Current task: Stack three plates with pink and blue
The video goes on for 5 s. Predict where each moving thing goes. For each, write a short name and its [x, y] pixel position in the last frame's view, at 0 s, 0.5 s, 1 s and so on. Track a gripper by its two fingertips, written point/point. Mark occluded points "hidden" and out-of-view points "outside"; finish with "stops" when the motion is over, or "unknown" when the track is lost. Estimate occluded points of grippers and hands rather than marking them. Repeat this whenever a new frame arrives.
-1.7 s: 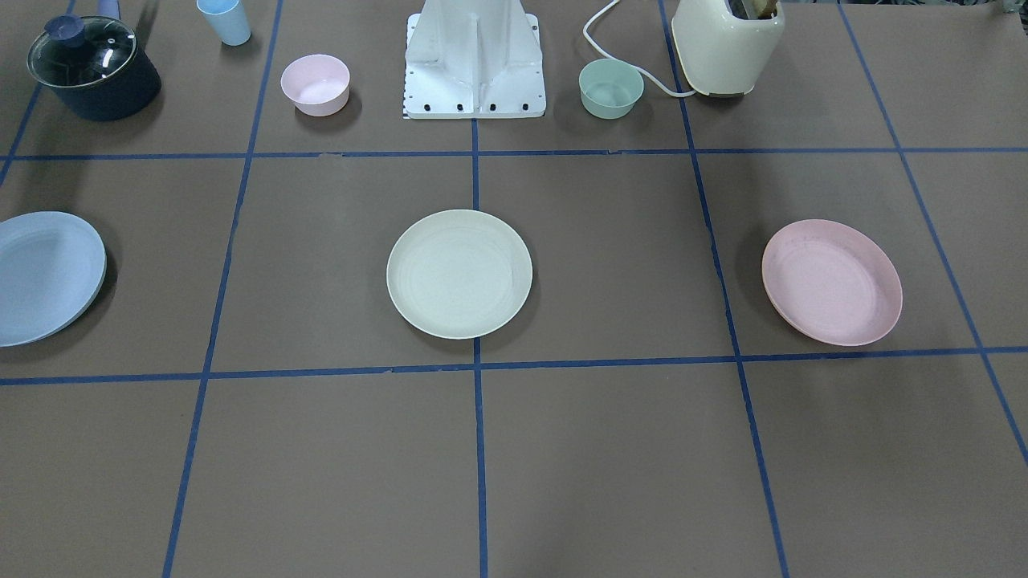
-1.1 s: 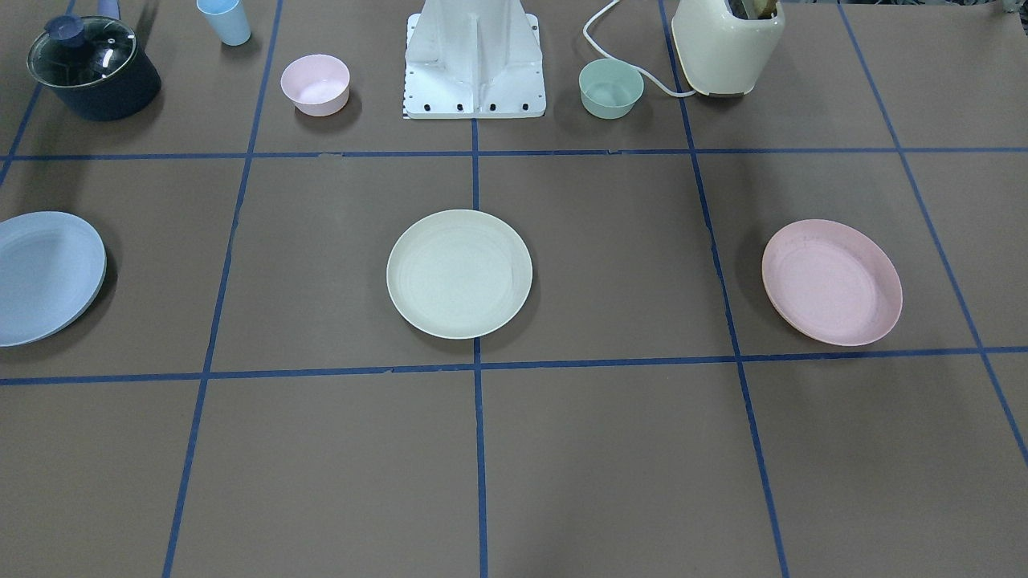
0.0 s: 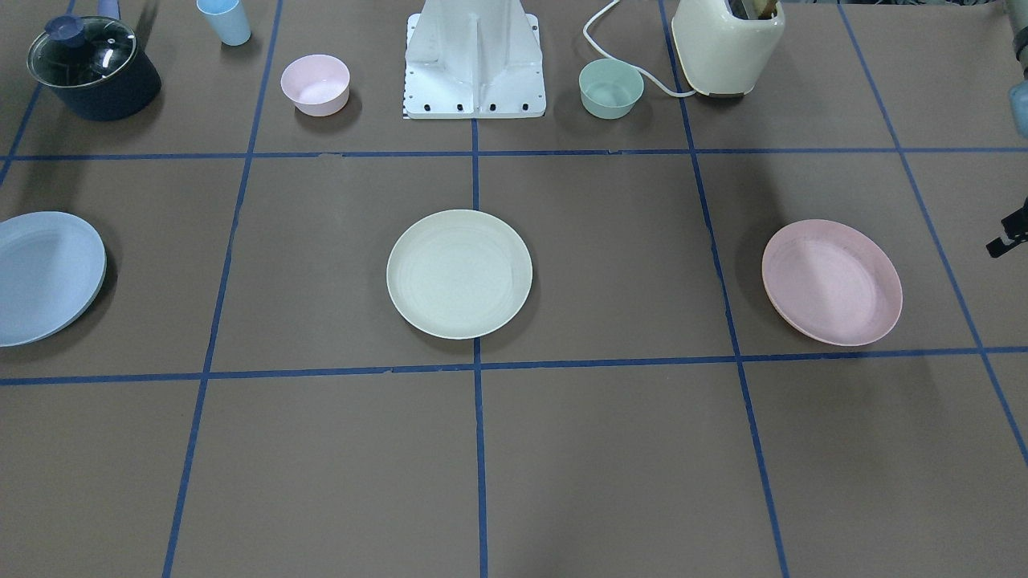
pink plate: [832, 283] [829, 280] [826, 277] [823, 275] [821, 271] [808, 268] [760, 269] [718, 268] [678, 263] [632, 256] [563, 254]
light blue plate: [29, 279] [29, 279] [29, 279] [29, 279] [29, 279] [29, 279] [29, 279] [29, 279] [37, 276] [57, 267] [65, 259]
robot's left gripper: outside/[990, 253] [944, 263]/[902, 264] [905, 268]/[868, 268] [875, 268]/[868, 268] [884, 263]/[881, 263] [884, 251]/[882, 251] [844, 245]/[841, 246] [783, 241]/[781, 242] [772, 240]/[769, 241] [722, 233]/[720, 234] [619, 210]/[617, 211]

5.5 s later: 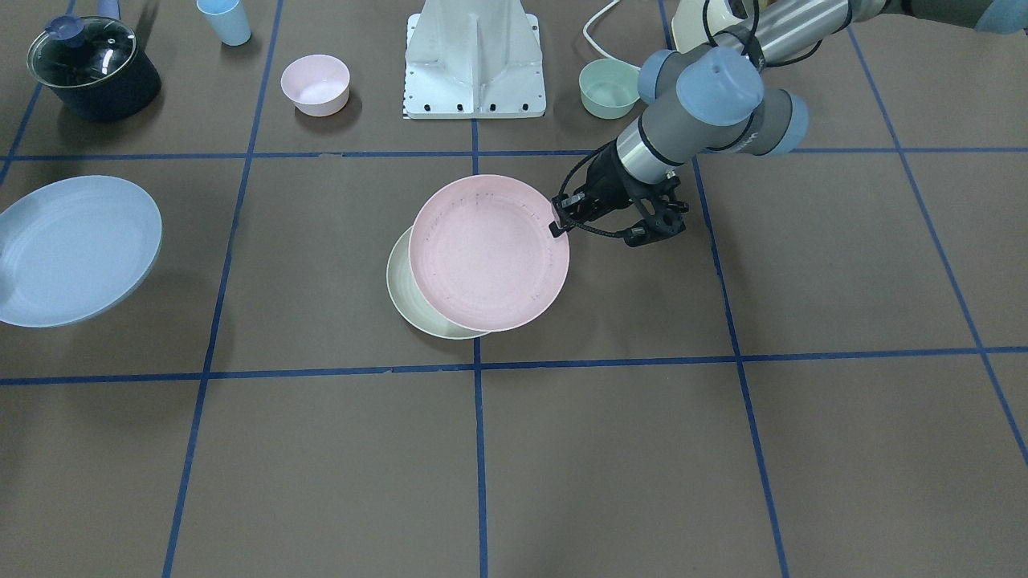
pink plate: [488, 254] [460, 255] [456, 268] [456, 271] [456, 271] [456, 271] [456, 271] [456, 271] hidden hidden hidden
light blue plate: [69, 252] [75, 252] [92, 247] [183, 249] [299, 254] [414, 258] [440, 255] [455, 254] [455, 261] [456, 268] [456, 270]
robot's left gripper: [557, 231]/[554, 231] [523, 236]/[521, 236] [533, 235]/[512, 239] [599, 249]/[557, 256] [700, 264]/[649, 264] [763, 272]/[708, 268] [768, 272]/[713, 268] [772, 271]/[717, 268] [773, 271]/[719, 269] [787, 272]/[732, 270] [903, 271]/[840, 265]
robot's right gripper: outside outside outside [93, 250]/[90, 251] [249, 260]/[246, 261] [338, 254]/[336, 254] [372, 245]/[370, 246] [379, 251]/[376, 252] [377, 260]/[373, 261] [359, 273]/[309, 278] [230, 273]/[160, 281]

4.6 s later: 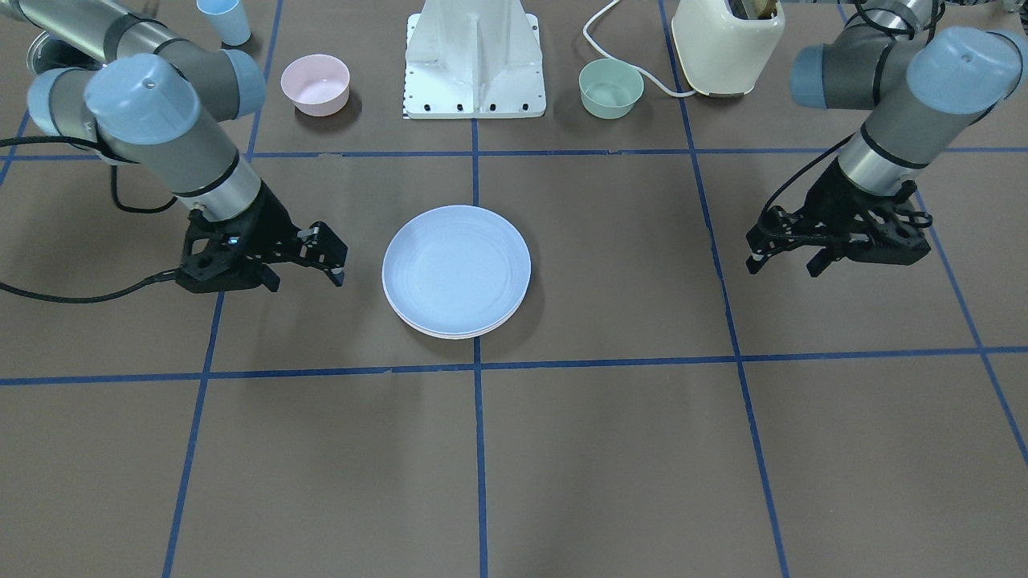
robot's left gripper: [806, 273]/[751, 269] [950, 268]/[883, 261] outside outside outside outside outside outside outside stops
robot's right gripper: [334, 277]/[277, 281] [176, 270]/[101, 281] outside outside outside outside outside outside outside stops

